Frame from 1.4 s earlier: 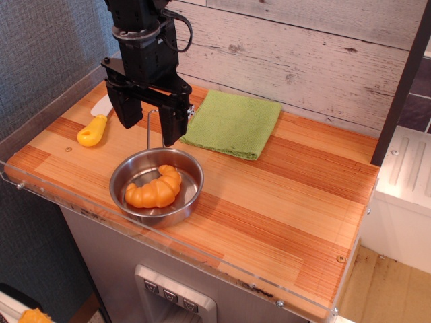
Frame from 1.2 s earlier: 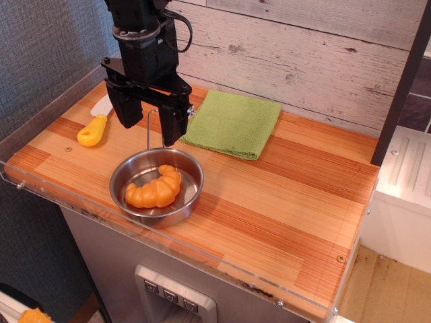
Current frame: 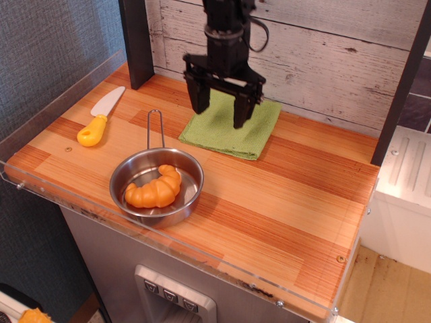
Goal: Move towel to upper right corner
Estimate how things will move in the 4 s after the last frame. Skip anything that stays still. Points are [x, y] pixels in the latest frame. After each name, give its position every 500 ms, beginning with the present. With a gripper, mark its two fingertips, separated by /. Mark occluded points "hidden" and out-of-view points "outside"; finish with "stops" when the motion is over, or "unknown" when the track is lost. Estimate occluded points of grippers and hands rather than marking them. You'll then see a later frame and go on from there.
green folded towel: [232, 124] [234, 122] [236, 120] [263, 132] [313, 148] [334, 156] [325, 153] stops
black robot gripper: [200, 112]/[239, 127] [210, 122]/[247, 135] [212, 124]/[250, 137] [239, 133]/[278, 148] [291, 147]/[332, 166] [315, 155]/[359, 174] [324, 95]/[374, 113] [244, 83]/[295, 105] [161, 95]/[210, 115]

